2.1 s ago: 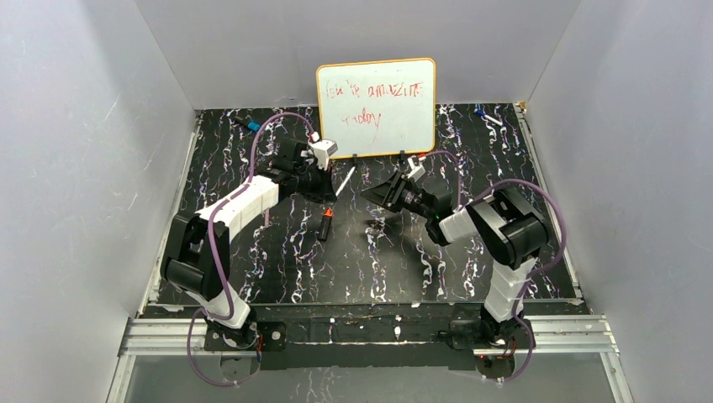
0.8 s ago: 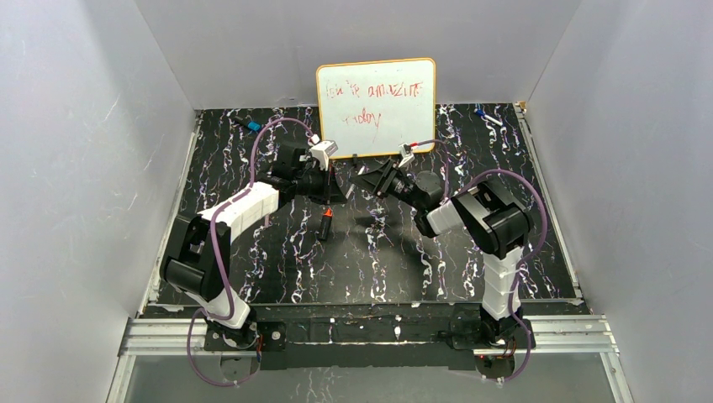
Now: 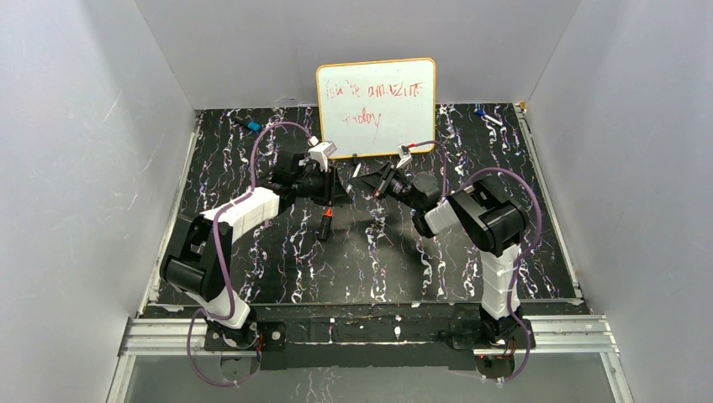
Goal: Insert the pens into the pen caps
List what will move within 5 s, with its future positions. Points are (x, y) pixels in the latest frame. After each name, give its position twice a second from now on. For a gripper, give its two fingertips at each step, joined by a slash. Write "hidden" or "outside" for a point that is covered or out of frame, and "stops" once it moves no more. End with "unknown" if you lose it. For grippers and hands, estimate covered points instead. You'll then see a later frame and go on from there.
white pen: (353, 180) (351, 180) (350, 182) (318, 177) (282, 170) (273, 170) stops
robot's left gripper: (347, 199)/(352, 200) (348, 198)/(352, 199) (348, 201)/(349, 202) (319, 197)/(320, 197) (284, 188)/(285, 188) stops
robot's right gripper: (350, 179)/(350, 179) (347, 180)/(347, 180) (342, 179)/(344, 179) (343, 170)/(347, 169) (315, 144)/(322, 140) (300, 159)/(304, 154) (304, 175)/(308, 168) (307, 182)/(310, 175) (309, 183)/(310, 178) (308, 178)/(308, 178) (310, 175)/(310, 174)

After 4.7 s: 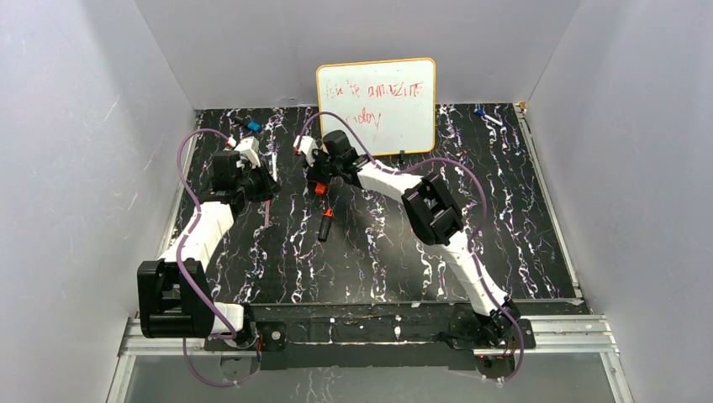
white pen: (275, 170) (275, 170) (276, 170) (276, 170) (278, 170) (280, 170) (296, 173) (323, 171) stops
robot's left gripper: (279, 188)/(280, 188) (279, 188)/(281, 188) (280, 189)/(282, 189) (281, 189)/(282, 189) (281, 190)/(282, 189) (287, 188)/(289, 187) (310, 191)/(311, 190) (332, 191)/(333, 191) stops
robot's right gripper: (307, 178)/(307, 178) (311, 175)/(311, 173) (313, 174)/(315, 170) (318, 175)/(319, 171) (319, 172)/(320, 171) (323, 172)/(324, 170) (325, 138)/(326, 138) (326, 125)/(327, 124) (325, 130)/(325, 130) stops

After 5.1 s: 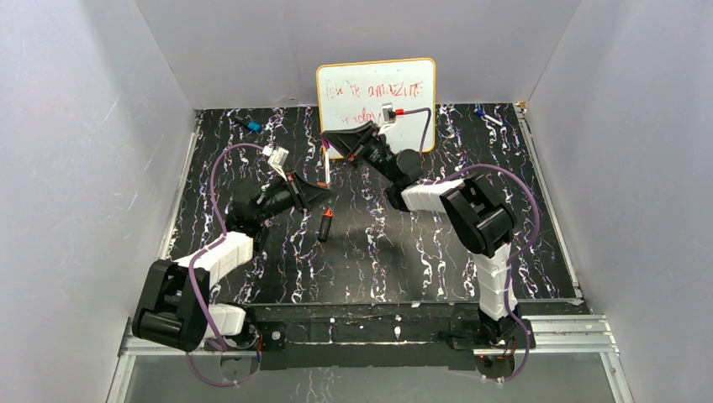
robot's left gripper: (336, 191)/(336, 191) (336, 192)/(336, 192) (336, 192)/(337, 192) (336, 192)/(337, 192) (336, 191)/(337, 192) (336, 191)/(337, 191) (336, 190)/(336, 190) (335, 190)/(335, 190) (329, 183)/(329, 184) (331, 176)/(331, 176) (326, 177)/(327, 178)

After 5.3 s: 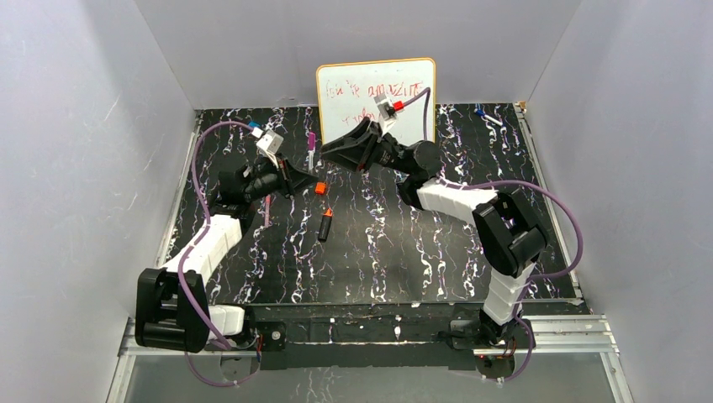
white pen: (311, 159) (316, 167) (318, 171) (320, 171) (321, 173) (323, 174) (322, 178) (322, 180) (322, 182) stops
magenta pen cap: (311, 141) (317, 148) (321, 153) (321, 153) (323, 154) (325, 157) (324, 161) (324, 162) (324, 164) stops
robot's left gripper: (317, 177)/(318, 177) (321, 183)/(322, 184) (324, 184)/(325, 185) (324, 185)/(325, 186) (324, 186)/(325, 187) (326, 188)/(327, 189) (327, 191)/(328, 192) (327, 193)/(327, 194) stops
robot's right gripper: (322, 153)/(321, 147) (318, 152)/(322, 137) (312, 143)/(320, 129) (313, 138)/(315, 135) (314, 139)/(314, 139) (318, 144)/(318, 144) (315, 149)/(315, 149) (314, 151)/(314, 151) (314, 154)/(314, 154) stops

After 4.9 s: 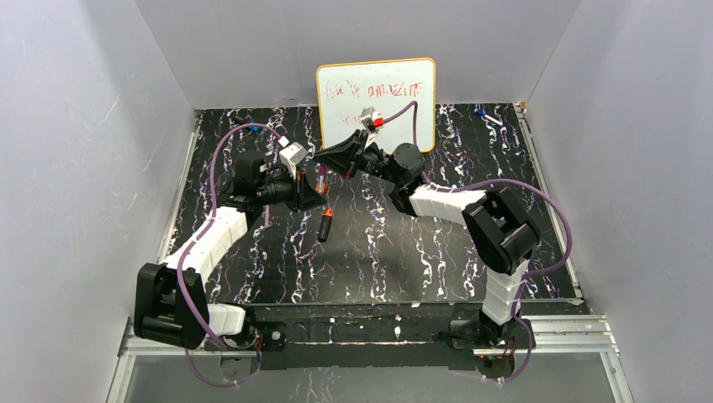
white pen: (321, 186) (320, 186) (318, 187) (311, 178) (305, 172) (300, 179) (289, 180) hidden hidden hidden (282, 214)
magenta pen cap: (323, 169) (322, 170) (320, 170) (312, 160) (305, 155) (299, 163) (289, 166) hidden hidden hidden hidden
robot's left gripper: (324, 197)/(325, 198) (322, 199)/(323, 199) (321, 199)/(322, 200) (314, 191)/(315, 192) (313, 188)/(314, 189) (301, 206)/(302, 206) (285, 208)/(287, 208) (282, 217)/(284, 217) (280, 217)/(281, 217) (279, 220)/(283, 220) (274, 219)/(285, 220)
robot's right gripper: (314, 158)/(314, 158) (313, 160)/(313, 160) (313, 160)/(313, 160) (296, 151)/(296, 150) (305, 167)/(306, 155) (340, 153)/(343, 143) (350, 166)/(355, 158) stops

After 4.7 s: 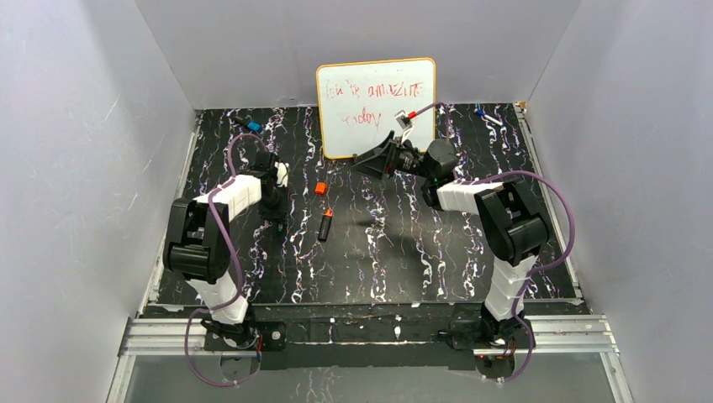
black highlighter with orange tip: (325, 225) (325, 225) (325, 225) (325, 225) (325, 225) (327, 225) (331, 224) (336, 211) (338, 202) stops
robot's left gripper: (278, 221)/(284, 222) (276, 214)/(286, 215) (314, 209)/(327, 212) (321, 227)/(334, 230) (319, 232)/(331, 234) (325, 230)/(331, 231) (326, 229)/(332, 230) (333, 217)/(339, 218) (334, 209)/(340, 210) (334, 209)/(339, 211) (325, 203)/(332, 203)
robot's right gripper: (352, 166)/(356, 158) (352, 166)/(356, 158) (355, 170)/(359, 162) (363, 168)/(369, 160) (366, 167)/(372, 160) (368, 165)/(374, 158) (373, 166)/(379, 164) (352, 181)/(357, 183) (340, 190)/(345, 192) (336, 196)/(337, 196) (334, 193)/(335, 193)

